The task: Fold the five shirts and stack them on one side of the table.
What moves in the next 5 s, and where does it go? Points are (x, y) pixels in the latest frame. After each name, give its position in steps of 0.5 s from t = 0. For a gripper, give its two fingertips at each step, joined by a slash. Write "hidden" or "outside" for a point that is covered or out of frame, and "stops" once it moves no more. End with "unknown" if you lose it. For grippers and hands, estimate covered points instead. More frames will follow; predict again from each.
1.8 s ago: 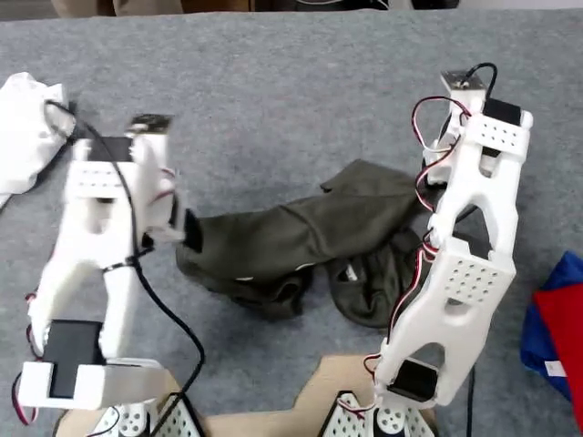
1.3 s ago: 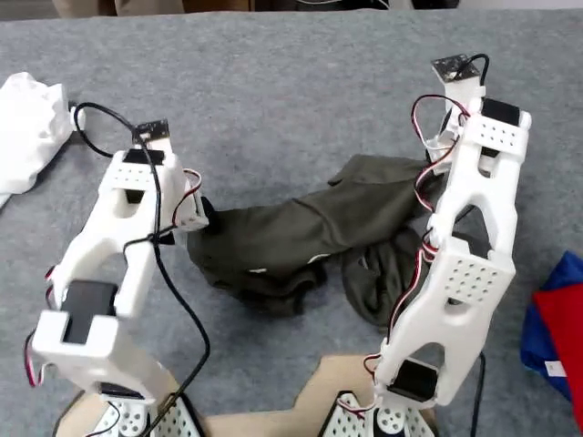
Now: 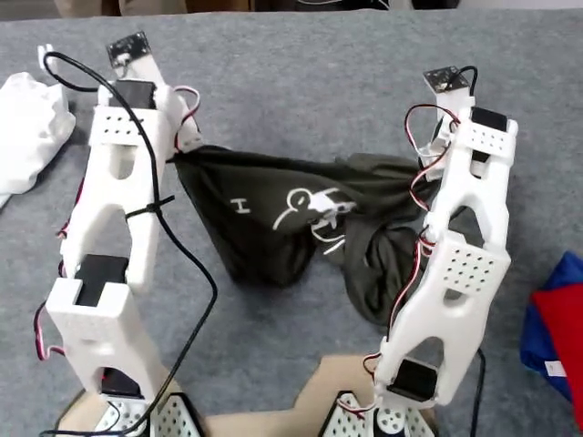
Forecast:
dark olive printed T-shirt: (326, 218) (316, 203) (305, 187) (287, 213) (269, 239) (271, 266) (275, 260) (274, 269) stops
left gripper: (177, 157)/(184, 155) (176, 128)/(184, 126) (175, 100)/(183, 96) (107, 161)/(117, 162) (38, 222)/(51, 228) (52, 208)/(66, 213) (132, 189)/(141, 188) (150, 252)/(158, 251) (153, 271)/(161, 271) (155, 271)/(163, 271) (159, 269)/(167, 269)
right gripper: (435, 186)/(443, 186) (429, 159)/(437, 158) (423, 133)/(431, 131) (426, 140)/(437, 137) (430, 147)/(443, 142) (452, 133)/(468, 127) (355, 138)/(366, 133) (361, 187)/(371, 183) (385, 217)/(395, 211) (378, 205)/(394, 198) (359, 171)/(386, 164)

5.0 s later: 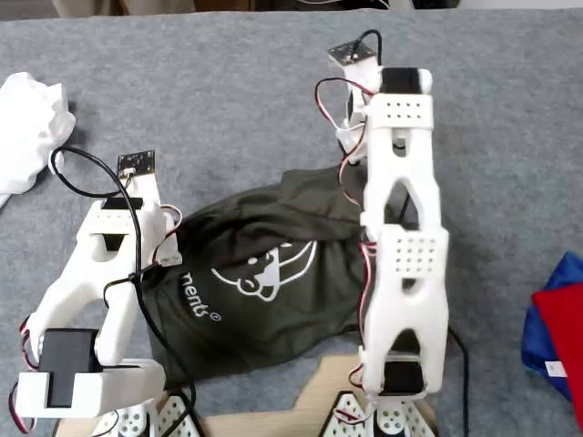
dark olive printed T-shirt: (278, 269) (278, 269) (278, 269) (278, 269) (277, 263) (273, 251) (259, 216) (235, 166) (211, 117) (164, 155) (196, 208)
left gripper: (159, 269)/(167, 269) (159, 269)/(168, 269) (159, 269)/(168, 269) (159, 269)/(168, 269) (159, 268)/(168, 267) (152, 246)/(160, 245) (122, 184)/(130, 182) outside outside outside (4, 120)/(13, 120)
right gripper: (359, 171)/(386, 164) (346, 182)/(373, 180) (346, 184)/(364, 182) (347, 183)/(355, 183) (355, 156)/(363, 157) (361, 131)/(370, 132) (376, 96)/(385, 96) (396, 55)/(407, 54) (415, 15)/(428, 13) (357, 124)/(366, 122) (363, 158)/(373, 155)

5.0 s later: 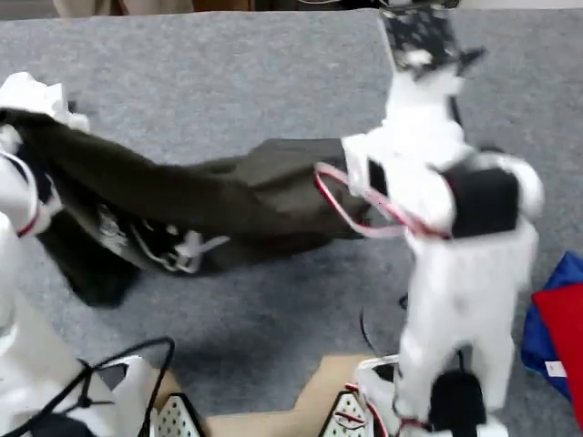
dark olive printed T-shirt: (196, 208) (230, 249) (225, 259) (242, 260) stops
left gripper: (4, 120)/(13, 120) (19, 187)/(30, 189) (71, 186)/(82, 186) (154, 218)/(163, 216) (167, 226)/(175, 224) stops
right gripper: (363, 158)/(373, 155) (383, 183)/(394, 177) (326, 167)/(337, 164) (328, 181)/(338, 179) (340, 183)/(354, 182) (350, 182)/(369, 182) (340, 186)/(363, 185) (332, 188)/(355, 186) (325, 189)/(349, 186) (320, 187)/(344, 184) (317, 184)/(341, 180)

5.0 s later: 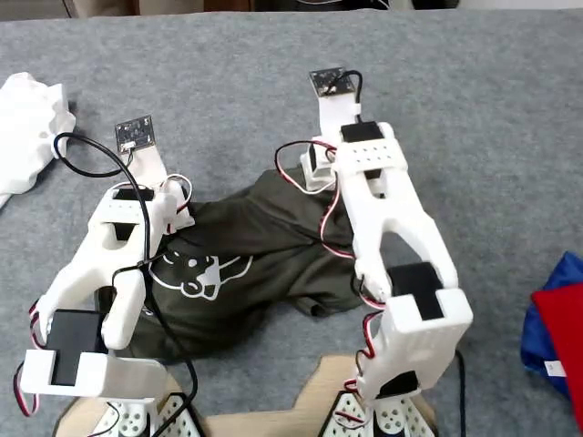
dark olive printed T-shirt: (241, 260) (241, 260) (241, 260) (243, 258) (244, 248) (244, 213) (263, 192) (300, 199) (288, 213) (258, 208) (261, 220)
left gripper: (169, 228)/(178, 226) (169, 228)/(178, 226) (169, 228)/(178, 226) (169, 227)/(178, 225) (159, 206)/(168, 204) (107, 120)/(116, 117) (48, 114)/(58, 113) (0, 144)/(8, 146) (15, 125)/(24, 126) (73, 140)/(82, 139) (100, 161)/(109, 160)
right gripper: (317, 184)/(341, 180) (332, 186)/(352, 184) (332, 191)/(341, 189) (338, 176)/(347, 175) (348, 148)/(357, 148) (382, 79)/(393, 77) (469, 62)/(482, 58) (567, 87)/(580, 82) (518, 35)/(533, 31) (363, 18)/(373, 15) (351, 60)/(362, 57)

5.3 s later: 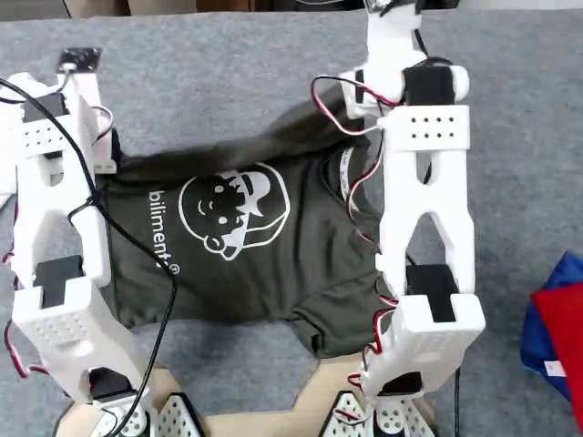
dark olive printed T-shirt: (259, 233) (263, 249) (269, 259) (273, 263) (273, 264) (272, 264) (272, 264) (268, 257) (263, 245) (260, 239) (262, 240)
gray felt mat: (291, 214) (291, 214) (291, 214) (291, 214) (291, 214) (291, 214) (291, 214) (292, 209) (293, 201) (293, 196) (293, 196)
white shirt: (29, 133) (29, 133) (29, 133) (29, 133) (29, 133) (29, 133) (29, 133) (31, 125) (34, 112) (36, 104) (36, 104)
left gripper: (106, 171)/(114, 170) (116, 222)/(124, 222) (119, 267)/(127, 267) (121, 296)/(129, 296) (126, 295)/(135, 294) (133, 281)/(142, 280) (139, 267)/(149, 265) (135, 253)/(153, 251) (122, 235)/(153, 232) (111, 230)/(151, 226) (105, 246)/(146, 240)
right gripper: (359, 98)/(369, 96) (373, 167)/(383, 164) (387, 254)/(397, 250) (400, 302)/(411, 298) (395, 286)/(409, 281) (376, 251)/(396, 243) (357, 215)/(383, 205) (348, 195)/(375, 185) (348, 180)/(374, 172) (352, 164)/(378, 156) (363, 146)/(388, 137)

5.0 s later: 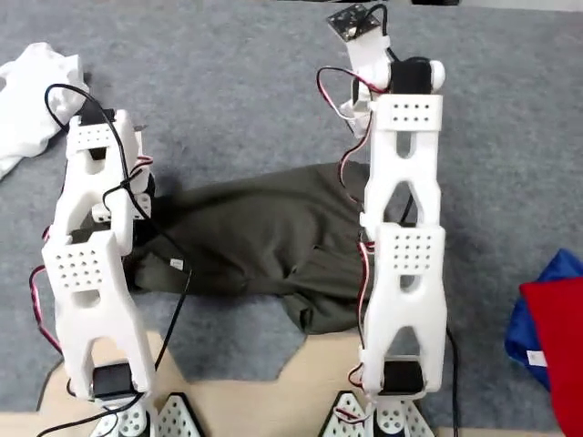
left gripper: (105, 246)/(146, 240) (83, 239)/(118, 234) (79, 263)/(115, 258) (91, 293)/(129, 288) stops
right gripper: (363, 146)/(388, 137) (338, 228)/(361, 215) (325, 260)/(344, 245) (315, 271)/(329, 257) (314, 278)/(325, 266) (306, 311)/(317, 300) (313, 273)/(328, 259) (310, 268)/(322, 255) (304, 279)/(313, 271) (305, 297)/(313, 290) (306, 315)/(313, 309)

